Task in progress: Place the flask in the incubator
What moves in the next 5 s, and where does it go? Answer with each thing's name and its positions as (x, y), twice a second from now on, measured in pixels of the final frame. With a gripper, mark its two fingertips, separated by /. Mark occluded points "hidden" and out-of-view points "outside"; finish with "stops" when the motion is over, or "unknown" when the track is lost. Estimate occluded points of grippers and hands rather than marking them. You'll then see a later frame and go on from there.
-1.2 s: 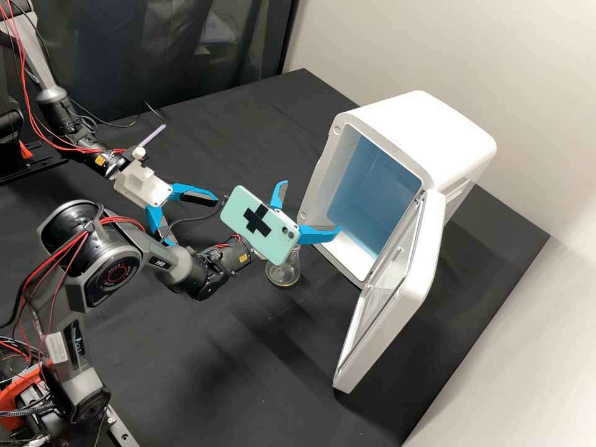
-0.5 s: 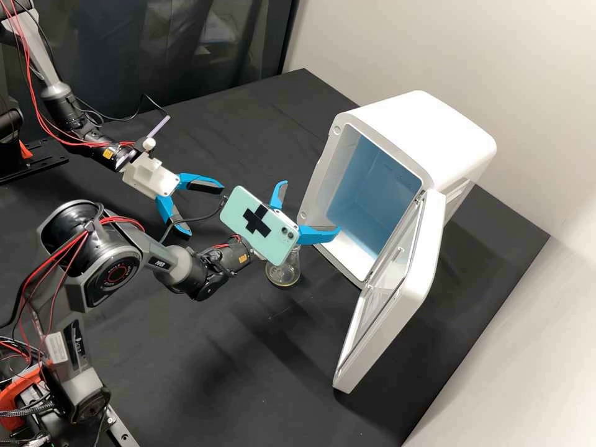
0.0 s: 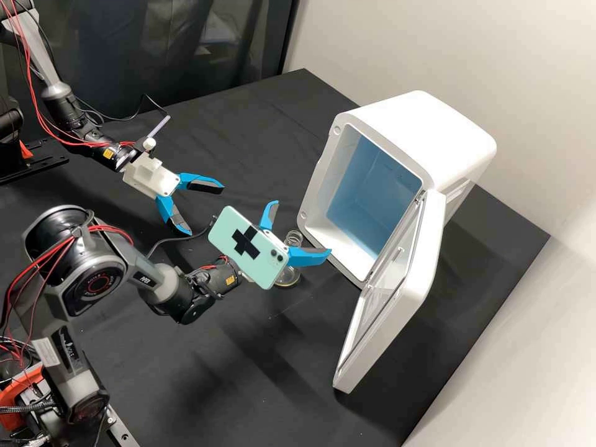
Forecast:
clear glass flask: (287, 260) (287, 260) (287, 260) (287, 260) (287, 260) (287, 260) (287, 260) (290, 261) (300, 259) (321, 247) (341, 230)
right gripper: (277, 201)/(332, 250) (277, 219)/(328, 268) (277, 227)/(326, 272) (270, 228)/(319, 268) (273, 232)/(320, 270) (279, 233)/(320, 266) (284, 238)/(316, 263) (289, 241)/(316, 261) (299, 237)/(327, 259) (320, 224)/(348, 249) (341, 205)/(369, 232)

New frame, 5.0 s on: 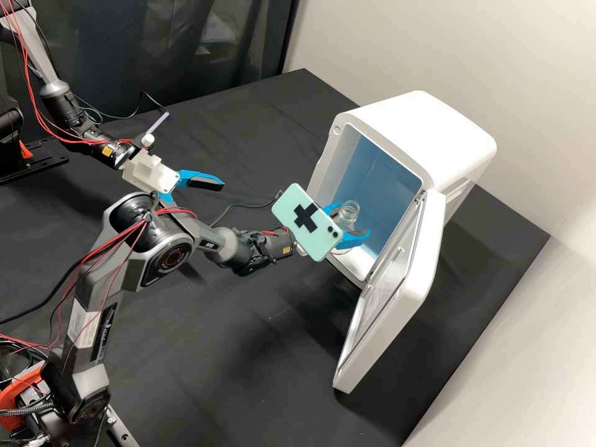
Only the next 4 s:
clear glass flask: (342, 229) (353, 214) (353, 208) (349, 210) (345, 213) (343, 216) stops
right gripper: (342, 204)/(371, 231) (351, 192)/(380, 217) (352, 188)/(380, 213) (347, 191)/(375, 215) (343, 195)/(370, 217) (339, 196)/(368, 220) (336, 193)/(369, 222) (334, 191)/(371, 225) (332, 189)/(372, 226)

